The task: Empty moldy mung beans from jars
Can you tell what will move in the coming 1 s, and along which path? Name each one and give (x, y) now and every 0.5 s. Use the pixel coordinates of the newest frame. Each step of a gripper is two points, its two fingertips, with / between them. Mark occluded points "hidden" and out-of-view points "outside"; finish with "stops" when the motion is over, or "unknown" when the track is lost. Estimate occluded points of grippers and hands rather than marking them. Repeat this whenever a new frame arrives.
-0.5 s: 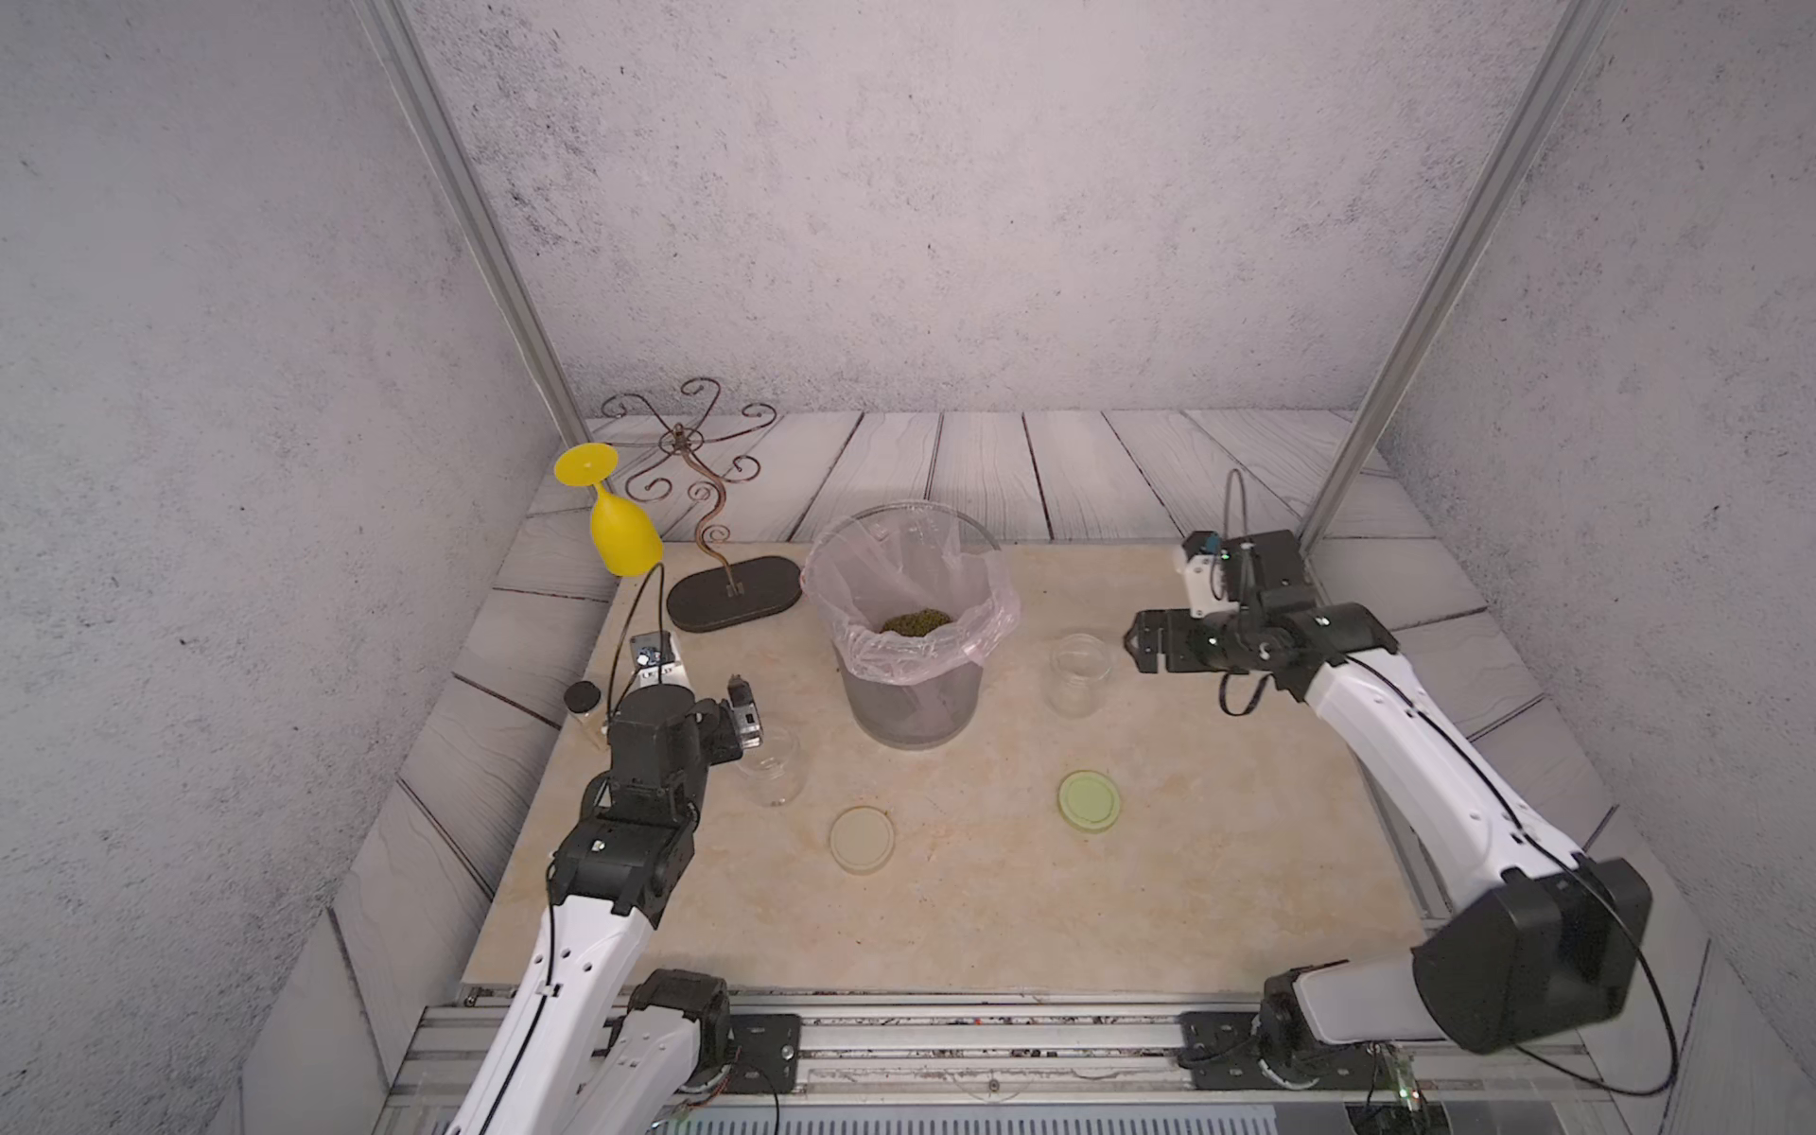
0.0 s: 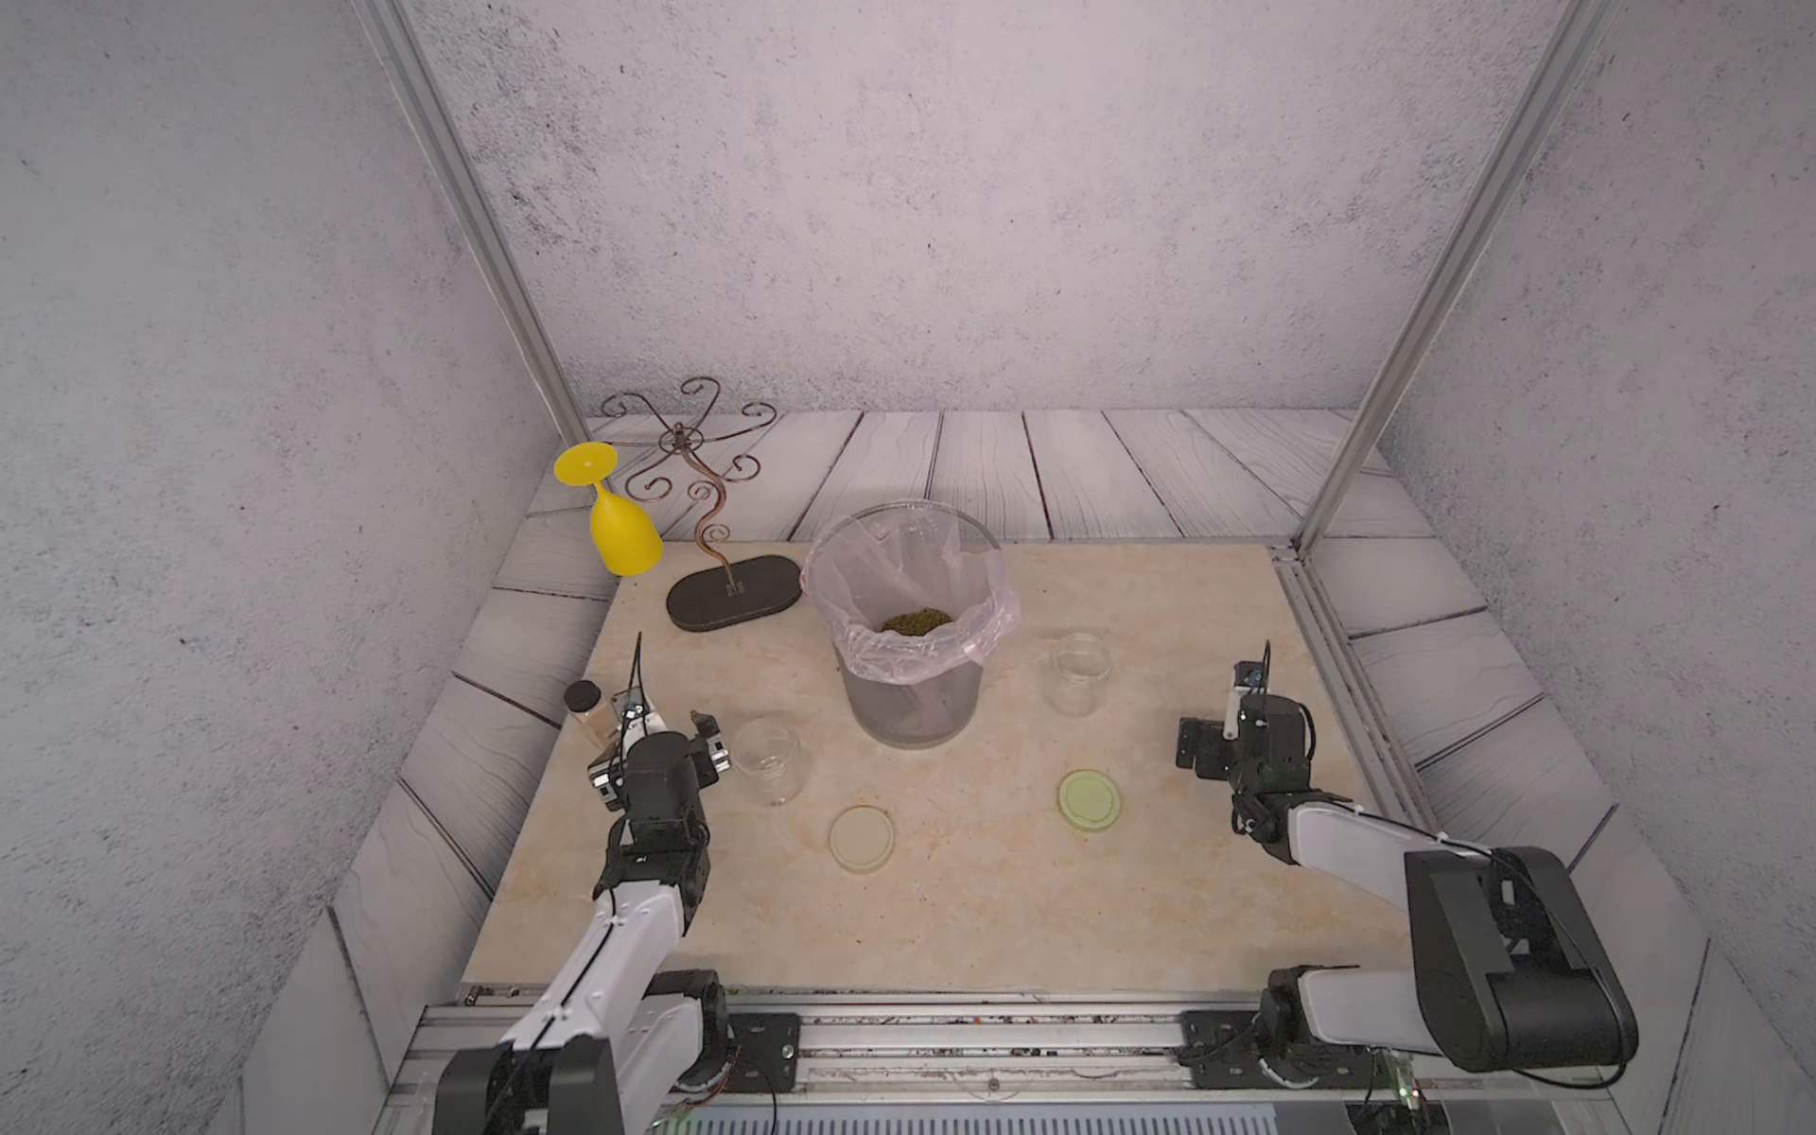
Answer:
clear glass jar: (769, 760) (809, 738) (809, 738)
robot's left gripper: (619, 749)/(695, 718) (681, 719)/(750, 708) (710, 683)/(776, 687)
robot's right gripper: (1189, 725)/(1264, 731) (1183, 690)/(1255, 694) (1181, 687)/(1253, 690)

